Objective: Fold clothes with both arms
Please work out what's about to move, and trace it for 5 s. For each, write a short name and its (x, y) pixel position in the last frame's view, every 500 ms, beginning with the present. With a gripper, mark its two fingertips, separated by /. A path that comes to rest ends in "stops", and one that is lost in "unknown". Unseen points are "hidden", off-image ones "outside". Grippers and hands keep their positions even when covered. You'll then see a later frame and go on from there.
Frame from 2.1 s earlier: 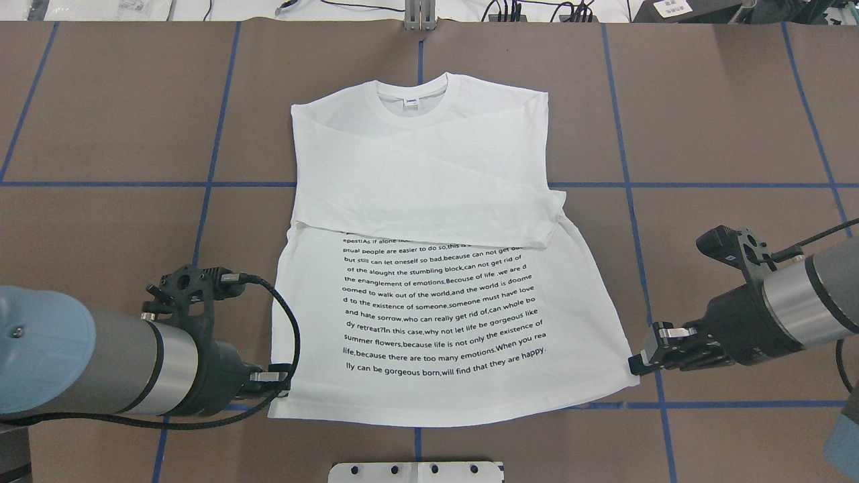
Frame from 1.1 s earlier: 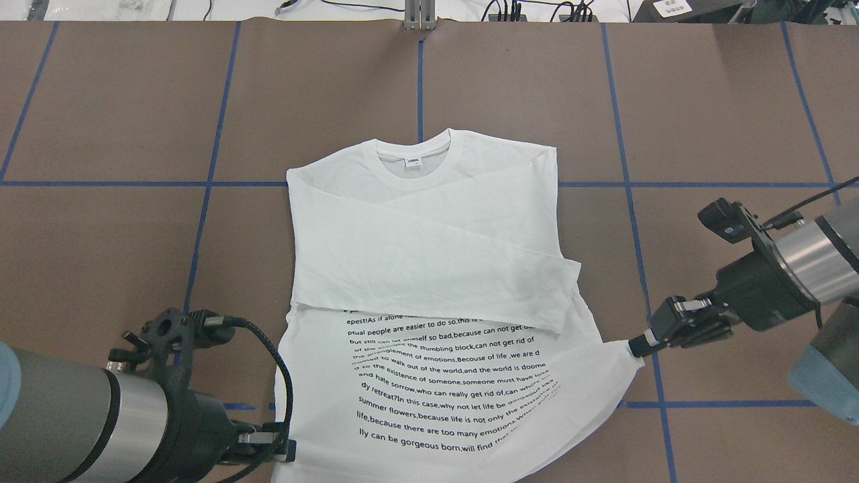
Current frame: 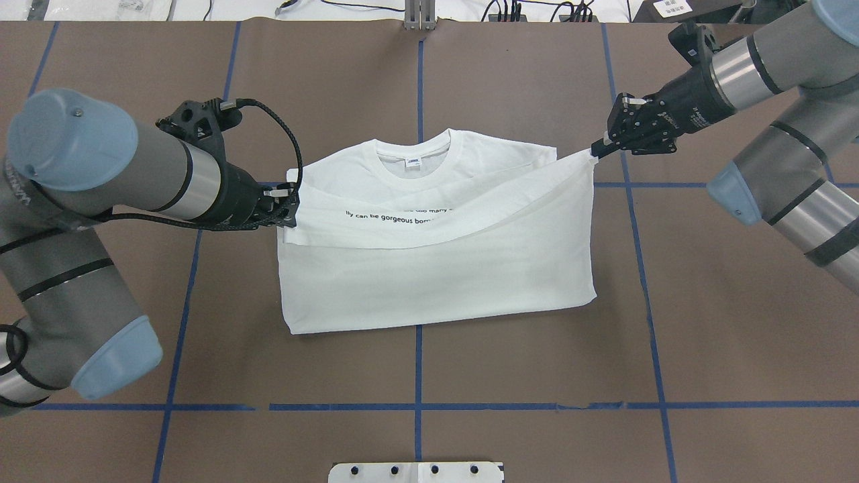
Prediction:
robot's left gripper: (291, 220)/(292, 219) (276, 173)/(277, 173) (274, 162)/(275, 162) (281, 158)/(282, 158) (281, 158)/(283, 157) (268, 160)/(298, 150) (257, 157)/(301, 141) (252, 153)/(299, 136) (250, 154)/(297, 137) (247, 156)/(294, 140) (244, 158)/(290, 142)
robot's right gripper: (593, 152)/(593, 153) (588, 149)/(589, 150) (577, 141)/(578, 141) (570, 128)/(571, 129) (548, 129)/(549, 130) (539, 134)/(548, 140) (530, 121)/(568, 144) (538, 186)/(577, 206) (569, 239)/(609, 255) (548, 253)/(590, 268) (537, 263)/(580, 276)

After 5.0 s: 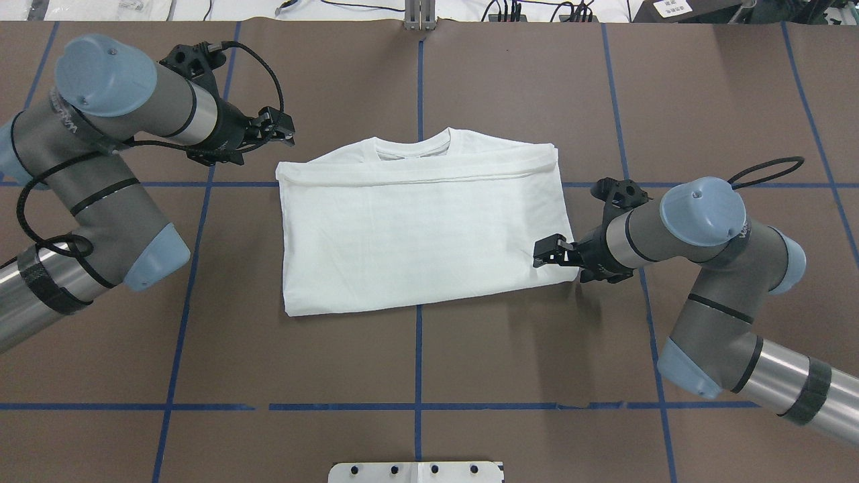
white T-shirt: (427, 224) (427, 224) (427, 224) (456, 239) (485, 282) (510, 335) (523, 364) stops
robot's left gripper: (244, 158)/(290, 142) (244, 158)/(290, 142) (244, 160)/(290, 144) (246, 160)/(292, 143) (246, 159)/(293, 142) (245, 155)/(291, 139) (249, 152)/(296, 135) (284, 183)/(331, 164) (346, 285)/(390, 257) (361, 332)/(405, 305) (354, 341)/(397, 314)
robot's right gripper: (537, 263)/(580, 276) (540, 264)/(579, 277) (560, 268)/(564, 270) (594, 284)/(596, 285) (615, 364)/(618, 364) outside outside (562, 357)/(610, 363) (590, 262)/(635, 278) (597, 249)/(641, 266) (597, 247)/(642, 265)

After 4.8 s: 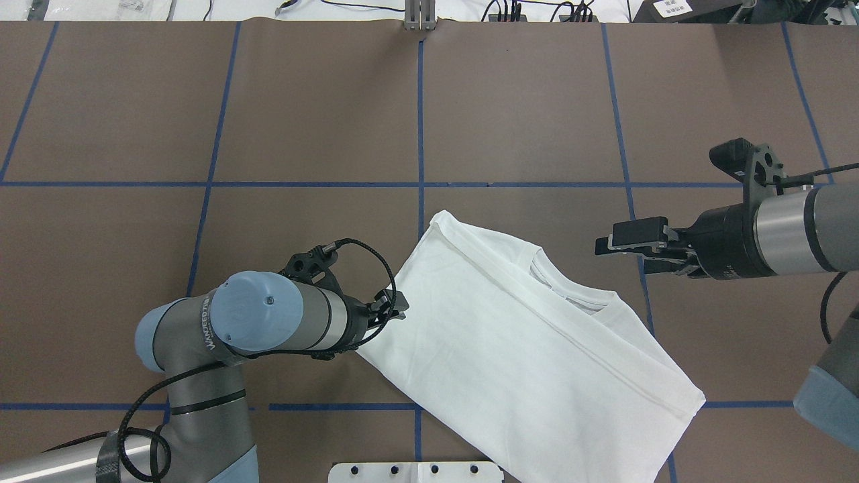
white T-shirt: (523, 364) (523, 364) (523, 364) (523, 364) (523, 364) (505, 342) (480, 313) (445, 269) (435, 245) (430, 225) (426, 213)
robot's left gripper: (357, 341)/(400, 314) (349, 339)/(391, 312) (348, 346)/(391, 319) (355, 350)/(391, 327) (377, 339)/(380, 337) (370, 315)/(373, 314) (344, 252)/(347, 250) (334, 179)/(336, 177) (361, 130)/(364, 129) (362, 110)/(365, 109) (364, 97)/(372, 93)
robot's right gripper: (597, 248)/(642, 265) (598, 246)/(643, 264) (599, 246)/(644, 263) (603, 238)/(648, 256) (606, 234)/(651, 253) (608, 232)/(653, 251) (607, 226)/(651, 246) (606, 221)/(651, 241) (607, 218)/(651, 238) (603, 215)/(647, 235) (598, 210)/(642, 231)

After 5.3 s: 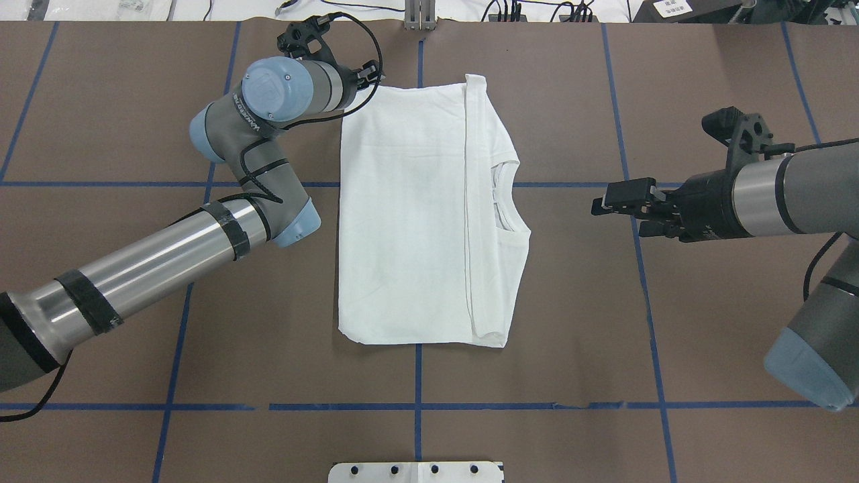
robot's left gripper: (350, 91)/(376, 78) (324, 82)/(363, 64) (286, 129)/(329, 112) (253, 177)/(298, 160) (246, 187)/(291, 170) (251, 195)/(296, 179) (254, 196)/(298, 181) (260, 205)/(304, 190) (270, 212)/(315, 197) (279, 218)/(322, 203) (280, 219)/(323, 204)
robot's right gripper: (593, 208)/(637, 228) (566, 197)/(614, 215) (500, 222)/(556, 222) (462, 265)/(514, 260) (459, 297)/(509, 288) (464, 306)/(513, 295) (472, 312)/(520, 300) (480, 312)/(528, 298) (503, 309)/(552, 293) (524, 303)/(572, 286) (523, 299)/(571, 281)

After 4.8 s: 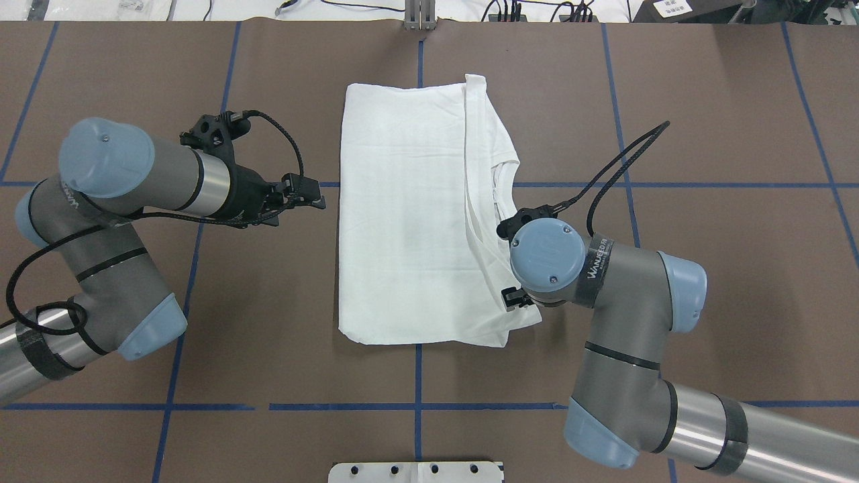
robot's left gripper: (280, 219)/(323, 203) (280, 219)/(322, 204) (279, 219)/(322, 204) (280, 219)/(322, 205) (284, 217)/(325, 203) (286, 216)/(328, 202) (290, 214)/(331, 200) (295, 212)/(336, 197) (295, 210)/(337, 195) (289, 199)/(331, 183) (286, 193)/(328, 177)
robot's right gripper: (526, 301)/(575, 284) (505, 287)/(553, 269) (471, 260)/(518, 240) (460, 238)/(505, 218) (462, 229)/(506, 210) (472, 229)/(515, 209) (486, 222)/(529, 202) (541, 201)/(586, 179) (557, 177)/(605, 157) (495, 146)/(542, 128) (480, 143)/(524, 124)

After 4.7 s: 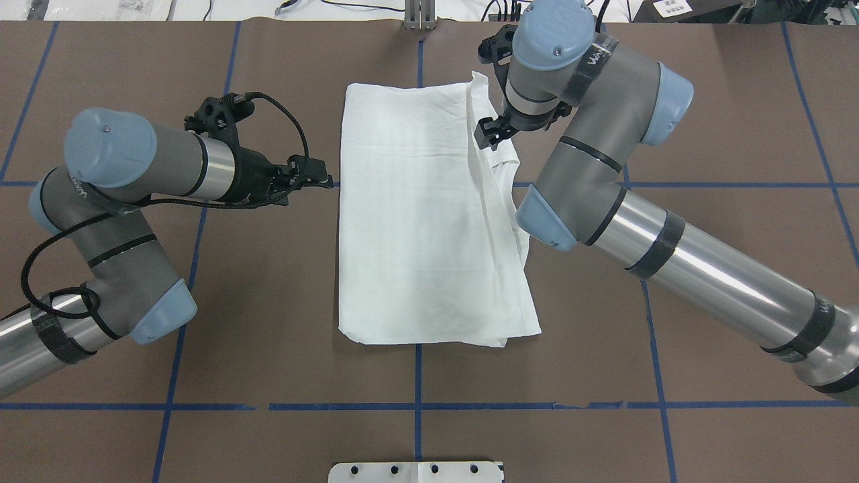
robot's left gripper: (287, 195)/(329, 179) (286, 193)/(328, 177) (283, 187)/(325, 171) (276, 167)/(318, 149) (277, 164)/(319, 146) (279, 164)/(321, 146) (283, 163)/(325, 144) (281, 162)/(324, 143) (285, 203)/(334, 181) (336, 320)/(384, 293) (332, 356)/(378, 330)
robot's right gripper: (485, 144)/(531, 126) (475, 145)/(519, 126) (469, 151)/(512, 132) (464, 174)/(506, 155) (472, 182)/(513, 163) (484, 176)/(525, 157) (524, 165)/(565, 145) (535, 155)/(577, 134) (542, 167)/(588, 148) (546, 202)/(599, 193) (541, 215)/(596, 215)

